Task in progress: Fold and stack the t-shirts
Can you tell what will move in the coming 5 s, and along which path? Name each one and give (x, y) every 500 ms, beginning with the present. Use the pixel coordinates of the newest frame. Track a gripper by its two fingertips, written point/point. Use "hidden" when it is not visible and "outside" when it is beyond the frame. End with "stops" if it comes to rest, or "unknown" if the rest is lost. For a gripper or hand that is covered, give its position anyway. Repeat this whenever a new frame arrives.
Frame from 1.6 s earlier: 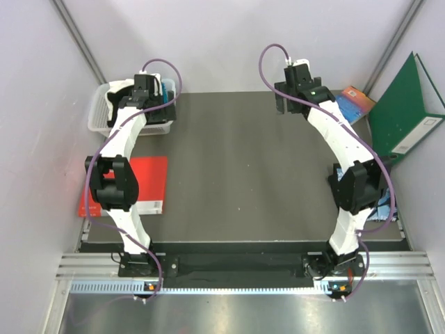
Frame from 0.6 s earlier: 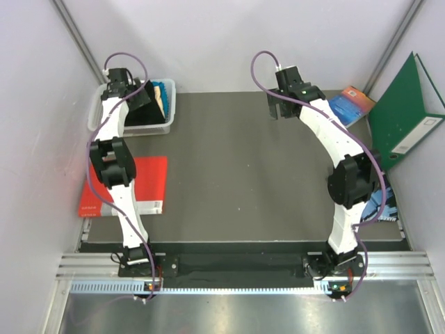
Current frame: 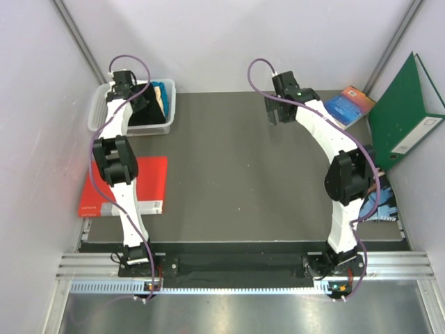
plain black t-shirt: (138, 106) (194, 110) (251, 114) (289, 124) (266, 150) (250, 167) (250, 167) (250, 167) (250, 167) (249, 168) (251, 129)
robot's left gripper: (144, 106)/(144, 106) (136, 81)/(136, 81) (201, 72)/(201, 72) (251, 108)/(251, 108) (202, 174)/(217, 168) (203, 155)/(222, 149) (201, 152)/(221, 146) (199, 154)/(219, 149) (198, 155)/(218, 152) (196, 156)/(216, 153) (186, 151)/(206, 147)
robot's right gripper: (277, 122)/(301, 117) (274, 126)/(298, 120) (279, 122)/(303, 119) (316, 118)/(341, 121) (316, 117)/(342, 119) (271, 146)/(291, 145) (266, 143)/(276, 142) (268, 146)/(276, 145) (272, 143)/(285, 142) (267, 139)/(268, 139) (260, 86)/(260, 86)

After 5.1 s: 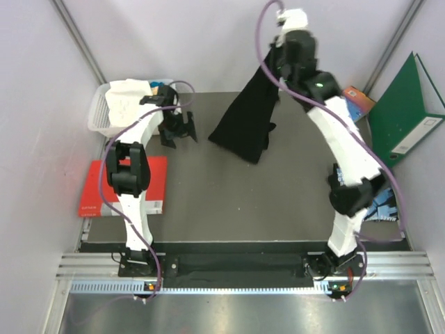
plain black t-shirt: (252, 114) (306, 126) (285, 151) (257, 168) (257, 168) (256, 169) (250, 170) (243, 166) (239, 161) stops
robot's left gripper: (177, 148)/(197, 142) (179, 147)/(199, 141) (177, 147)/(197, 140) (182, 153)/(202, 148) (214, 163)/(233, 164) (233, 177)/(246, 184) (228, 172)/(228, 172) (210, 139)/(210, 139) (193, 135)/(193, 135) (190, 134)/(211, 132) (215, 140)/(234, 141)
robot's right gripper: (277, 58)/(278, 58) (370, 48)/(370, 48) (209, 144)/(210, 143) (230, 139)/(253, 126) (261, 145)/(284, 141) (274, 149)/(293, 153) (275, 147)/(294, 152) (277, 149)/(295, 154) (300, 135)/(317, 143) (297, 131)/(312, 139) (295, 131)/(310, 139)

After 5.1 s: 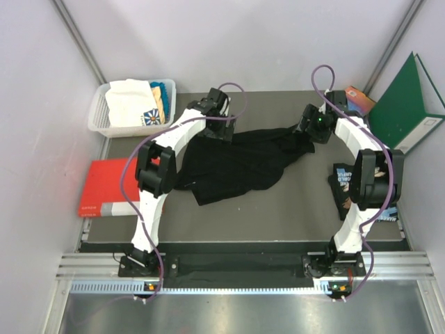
plain black t-shirt: (236, 161) (236, 161) (235, 157) (241, 159) (248, 163) (248, 163) (250, 148) (255, 126) (242, 117) (273, 130) (255, 144)
robot's left gripper: (211, 139)/(230, 143) (211, 144)/(211, 144) (200, 124)/(200, 124) (194, 155)/(194, 155) (193, 177)/(193, 177) (195, 180)/(195, 180) (197, 169)/(197, 169) (188, 117)/(188, 117) (175, 82)/(175, 82) (143, 67)/(143, 67) (153, 34)/(153, 34)
robot's right gripper: (295, 132)/(310, 139) (295, 133)/(310, 140) (296, 128)/(311, 135) (303, 113)/(318, 121) (280, 115)/(292, 122) (270, 112)/(281, 118) (265, 123)/(265, 123) (307, 50)/(307, 50) (325, 53)/(325, 53) (384, 79)/(384, 79) (367, 92)/(367, 92)

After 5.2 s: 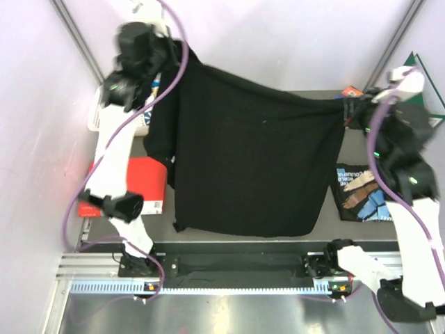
plain black t-shirt: (245, 150) (241, 172) (246, 153) (247, 161) (248, 169) (249, 175) (249, 175) (249, 174) (252, 176) (258, 173) (259, 172)
robot's left gripper: (175, 48)/(175, 48) (187, 110)/(187, 110) (184, 92)/(184, 92) (186, 126)/(186, 126) (192, 162)/(194, 161) (175, 152)/(199, 151) (194, 146)/(201, 147) (189, 143)/(189, 143) (168, 167)/(186, 166) (166, 161)/(185, 159) (170, 165)/(190, 162)
robot's right gripper: (348, 96)/(348, 96) (303, 114)/(303, 114) (317, 92)/(317, 92) (316, 124)/(316, 124) (311, 150)/(312, 150) (298, 144)/(317, 146) (282, 141)/(297, 143) (276, 142)/(289, 144) (279, 140)/(293, 142) (296, 132)/(310, 134) (300, 129)/(314, 131)

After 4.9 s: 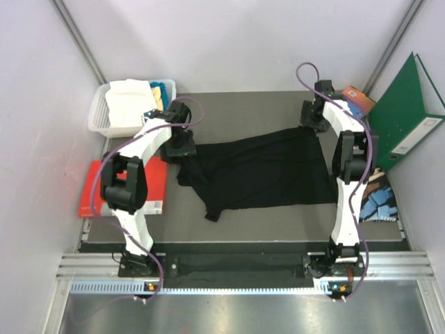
robot's left gripper: (171, 163)/(190, 160) (177, 174)/(177, 174) (174, 169)/(188, 167) (177, 171)/(191, 170) (184, 178)/(184, 178) (170, 174)/(186, 173) (179, 181)/(179, 181) (179, 162)/(179, 162) (166, 170)/(185, 168) (176, 177)/(189, 175) (183, 171)/(183, 171)
robot's right gripper: (301, 129)/(315, 132) (245, 145)/(245, 145) (227, 148)/(227, 148) (262, 127)/(262, 127) (256, 133)/(256, 133) (226, 152)/(226, 152) (228, 160)/(228, 160) stops

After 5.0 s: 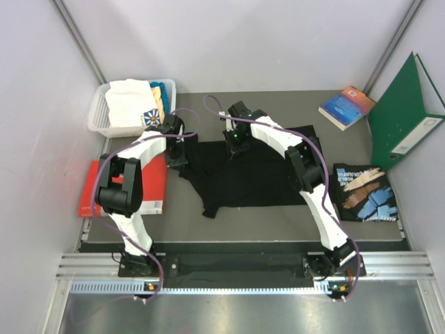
plain black t-shirt: (259, 170) (257, 170) (256, 170) (255, 170) (249, 170) (247, 170) (247, 170) (252, 165) (260, 157) stops
robot's left gripper: (182, 170)/(182, 170) (176, 168)/(176, 168) (175, 164)/(175, 164) (164, 150)/(164, 150) (137, 156)/(138, 156) (143, 184)/(162, 173) (172, 195)/(190, 188) (194, 167)/(194, 167) (211, 132)/(223, 121) (192, 143)/(209, 135) (185, 169)/(204, 166)

